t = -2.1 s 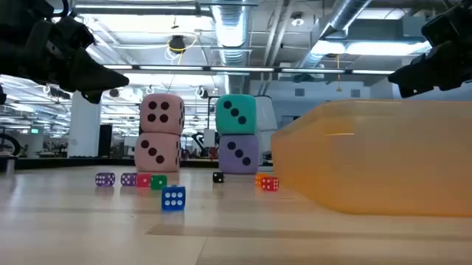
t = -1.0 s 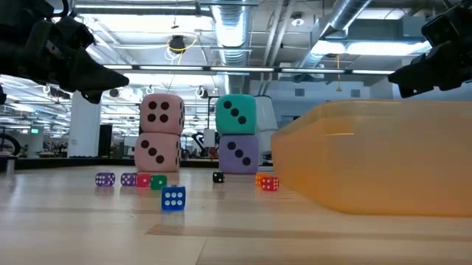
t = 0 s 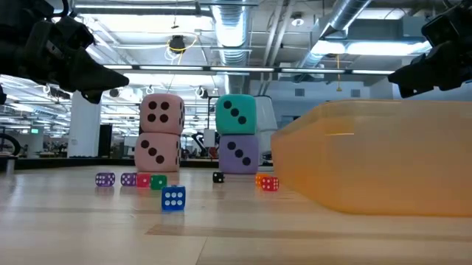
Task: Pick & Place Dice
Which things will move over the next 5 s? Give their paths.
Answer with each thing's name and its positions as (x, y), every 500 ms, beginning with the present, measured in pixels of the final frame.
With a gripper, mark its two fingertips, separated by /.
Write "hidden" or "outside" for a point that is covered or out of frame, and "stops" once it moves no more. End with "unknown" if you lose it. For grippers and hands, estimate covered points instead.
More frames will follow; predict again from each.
robot's right gripper: (390, 81)/(390, 81) (390, 81)/(390, 81) (390, 81)/(390, 81) (390, 81)/(390, 81) (390, 80)/(390, 80) (389, 80)/(389, 80) (386, 65)/(386, 65) stops

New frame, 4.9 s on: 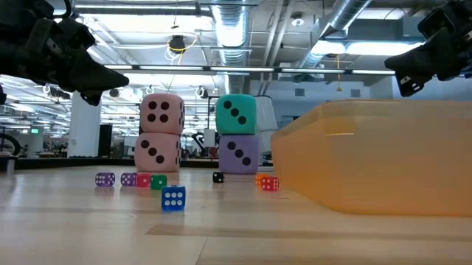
robot's left gripper: (128, 83)/(128, 83) (128, 82)/(128, 82) (129, 83)/(129, 83) (129, 78)/(129, 78) (133, 54)/(133, 54) (133, 41)/(133, 41) (145, 62)/(145, 62) (182, 73)/(182, 73) (208, 86)/(208, 86) (215, 93)/(215, 93) (222, 103)/(222, 103)
robot's right gripper: (386, 64)/(386, 64) (386, 64)/(386, 64) (386, 64)/(386, 64) (386, 64)/(386, 64) (386, 64)/(386, 64) (386, 63)/(386, 63) (384, 40)/(384, 40) (375, 28)/(375, 28) (381, 7)/(381, 7) (380, 7)/(380, 7) (377, 14)/(377, 14)

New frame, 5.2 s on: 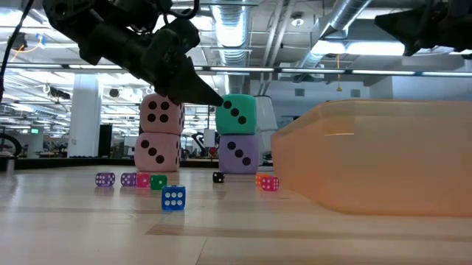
robot's left gripper: (222, 103)/(222, 103) (223, 104)/(223, 104) (223, 104)/(224, 103) (223, 106)/(223, 99) (223, 103)/(220, 93) (224, 143)/(222, 141) (226, 175)/(225, 178) (224, 181)/(223, 183) (223, 183)/(222, 184) (224, 180)/(224, 180) (230, 110)/(230, 109)

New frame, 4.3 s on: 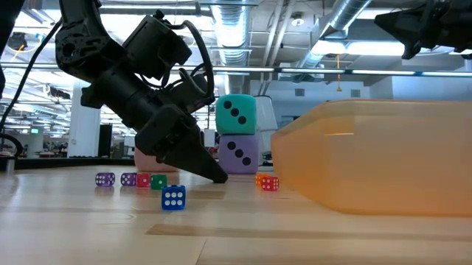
orange plastic bin: (383, 158) (383, 158) (383, 158) (383, 158) (383, 158) (383, 158) (378, 157) (361, 155) (336, 154) (311, 152) (295, 152)
small blue die: (173, 198) (173, 198) (173, 198) (173, 198) (173, 198) (173, 198) (173, 198) (168, 198) (155, 198) (143, 197) (134, 197)
small red die: (270, 184) (270, 184) (270, 184) (270, 184) (270, 184) (270, 184) (266, 184) (260, 184) hidden hidden hidden
robot's left gripper: (222, 183)/(222, 184) (231, 140)/(230, 140) (221, 75)/(221, 73) (214, 68)/(214, 66) (214, 68)/(215, 66) (214, 68)/(215, 66) (214, 68)/(214, 66) (213, 72)/(213, 70) (213, 72)/(213, 70) (213, 72)/(213, 70) (210, 78)/(210, 76)
robot's right gripper: (375, 19)/(375, 19) (375, 23)/(375, 23) (373, 32)/(373, 32) (374, 80)/(374, 80) (381, 115)/(381, 115) (400, 144)/(400, 144) (397, 158)/(397, 158) (381, 167)/(381, 167) (437, 166)/(437, 166) (395, 185)/(395, 185) (355, 167)/(355, 167)

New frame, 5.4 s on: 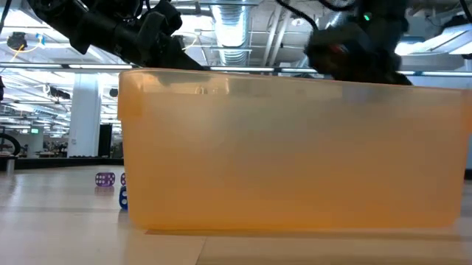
orange plastic bin: (293, 152) (296, 150) (302, 152) (328, 156) stops
robot's left gripper: (210, 79)/(210, 77) (210, 79)/(210, 77) (210, 80)/(210, 78) (210, 80)/(210, 78) (210, 80)/(210, 78) (210, 80)/(210, 78) (210, 80)/(210, 78) (210, 79)/(210, 78) (214, 64)/(214, 62) (243, 88)/(244, 87) (246, 94)/(247, 90)
robot's right gripper: (349, 132)/(349, 132) (312, 127)/(312, 127) (315, 142)/(315, 142) (341, 150)/(341, 150) (318, 110)/(318, 110) (320, 53)/(320, 53) (304, 50)/(304, 50) (325, 51)/(325, 51) (345, 60)/(345, 60) (348, 67)/(348, 67) (349, 68)/(349, 68)

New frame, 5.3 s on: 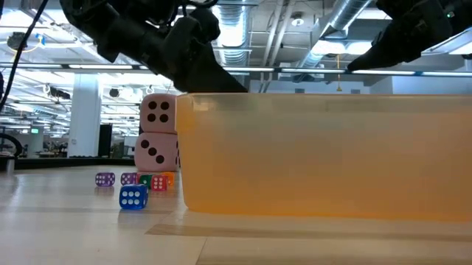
robot's left gripper: (246, 97)/(247, 92) (227, 63)/(226, 59) (173, 84)/(170, 81) (131, 117)/(131, 117) (117, 134)/(115, 133) (123, 137)/(109, 130) (123, 135)/(108, 126) (131, 149)/(113, 145) (120, 167)/(102, 167) (122, 170)/(107, 171) (123, 182)/(109, 184)

